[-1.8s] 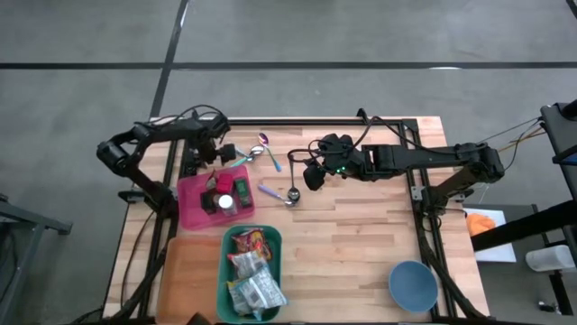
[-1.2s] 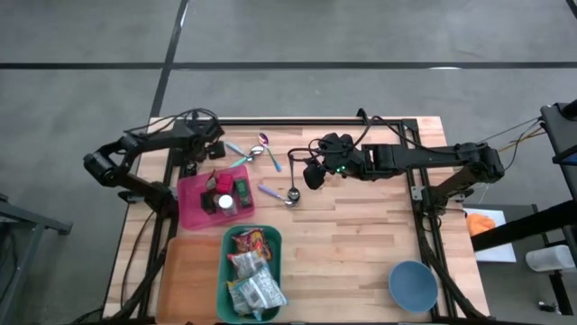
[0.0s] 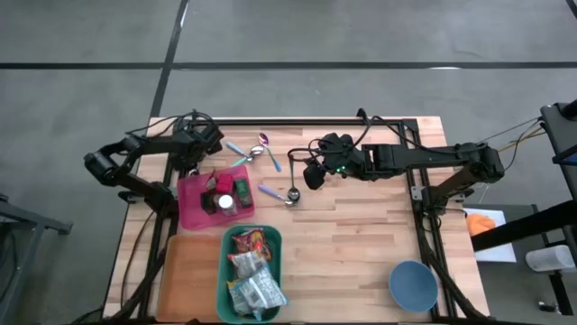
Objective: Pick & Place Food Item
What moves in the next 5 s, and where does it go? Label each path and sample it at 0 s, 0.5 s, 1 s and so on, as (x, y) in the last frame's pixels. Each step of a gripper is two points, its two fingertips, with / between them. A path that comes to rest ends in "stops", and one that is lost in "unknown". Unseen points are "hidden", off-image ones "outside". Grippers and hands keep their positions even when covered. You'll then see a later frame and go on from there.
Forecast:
all-silver spoon: (208, 153) (210, 153) hidden hidden (223, 156) stops
robot's left gripper: (190, 157)/(204, 151) (198, 159)/(212, 152) (211, 159)/(225, 154) (206, 154)/(220, 149) (201, 154)/(216, 151) (202, 157)/(214, 154) (206, 157)/(211, 156) (208, 158)/(212, 157) (210, 158)/(211, 158) (211, 157)/(211, 157) (209, 152)/(209, 152)
robot's right gripper: (304, 159)/(314, 151) (304, 161)/(314, 152) (302, 176)/(309, 166) (301, 180)/(308, 170) (302, 176)/(309, 167) (303, 177)/(310, 168) stops

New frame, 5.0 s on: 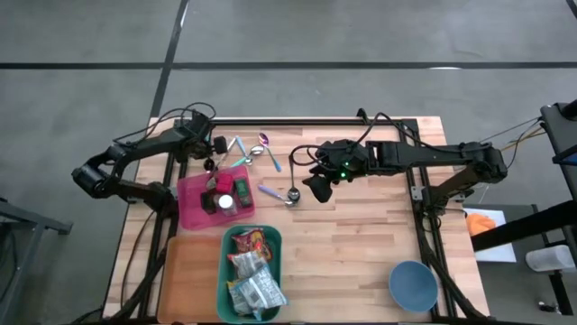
black spoon with teal handle: (206, 147) (204, 138) (209, 140) (206, 156) (200, 189) (189, 223) (193, 251) (199, 268) (206, 270) (213, 267) (215, 267)
robot's left gripper: (209, 152)/(209, 152) (205, 142)/(206, 142) (209, 141)/(209, 141) (208, 159)/(208, 159) (200, 194)/(200, 194) (189, 229)/(189, 229) (192, 262)/(192, 262) (199, 273)/(199, 273) (206, 272)/(206, 272) (213, 269)/(214, 268) (208, 270)/(218, 270)

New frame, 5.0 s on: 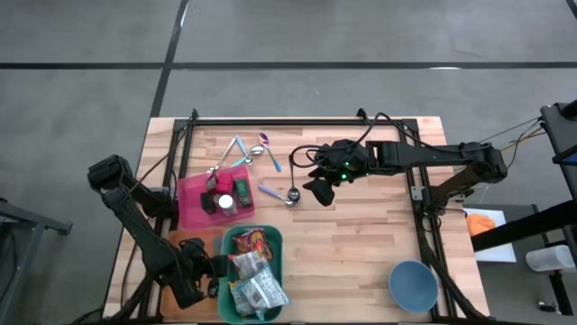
robot's left gripper: (208, 270)/(218, 270) (205, 251)/(214, 250) (211, 198)/(221, 198) (205, 163)/(215, 164) (207, 140)/(216, 144) (218, 150)/(227, 154) (223, 153)/(231, 157) (221, 153)/(228, 157) stops

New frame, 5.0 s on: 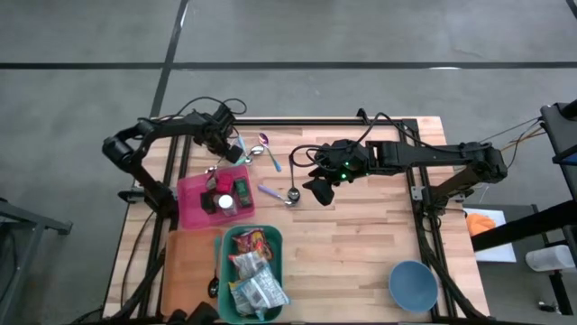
all-silver spoon: (222, 156) (217, 148) (214, 133) (208, 149) (204, 166) (205, 158) (206, 150) stops
small dark red box: (211, 180) (211, 180) (211, 180) (211, 180) (210, 182) (202, 191) (197, 197) stops
robot's left gripper: (225, 154)/(225, 154) (221, 143)/(221, 143) (215, 123)/(216, 123) (210, 137)/(210, 137) (205, 167)/(205, 167) (211, 172)/(211, 172) (205, 166)/(209, 167) (191, 156)/(207, 158) (193, 147)/(211, 148) (200, 148)/(217, 150) (202, 152)/(216, 153)

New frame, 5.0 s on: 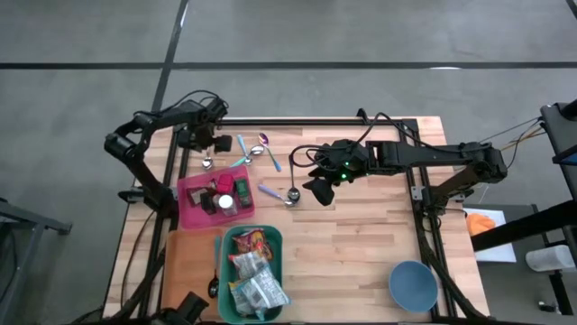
all-silver spoon: (207, 150) (207, 150) (207, 150) (207, 150) (208, 150) (209, 149) (210, 149) (214, 149) (225, 148) stops
robot's left gripper: (202, 152)/(216, 153) (204, 154)/(216, 153) (207, 154)/(219, 153) (221, 141)/(231, 139) (198, 154)/(211, 151) (206, 162)/(219, 159) (210, 164)/(222, 162) (217, 162)/(228, 160) (236, 158)/(246, 155) (235, 159)/(245, 157) (224, 157)/(235, 155)
robot's right gripper: (303, 185)/(309, 176) (303, 185)/(309, 176) (304, 186)/(309, 176) (304, 192)/(308, 182) (304, 192)/(308, 182) (304, 192)/(308, 182) (305, 192)/(310, 182) (306, 192)/(310, 183) (307, 197)/(310, 188) stops

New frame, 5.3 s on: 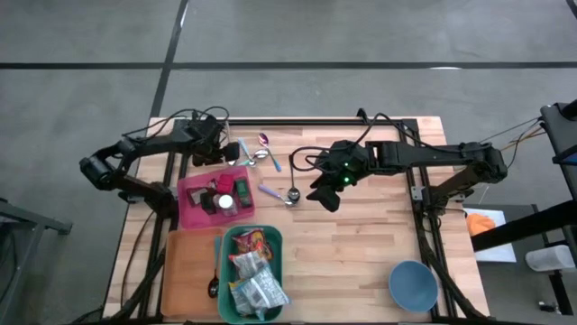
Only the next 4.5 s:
all-silver spoon: (229, 144) (229, 144) (230, 144) (232, 144) (236, 144) (238, 143) (239, 143) (238, 137) (235, 122) (238, 123)
robot's left gripper: (223, 161)/(234, 160) (227, 162)/(237, 160) (233, 161)/(240, 160) (234, 161)/(238, 160) (235, 161)/(237, 161) (236, 161)/(236, 161) (235, 159)/(235, 159) (235, 154)/(235, 154) (232, 137)/(232, 137) (236, 138)/(236, 138)

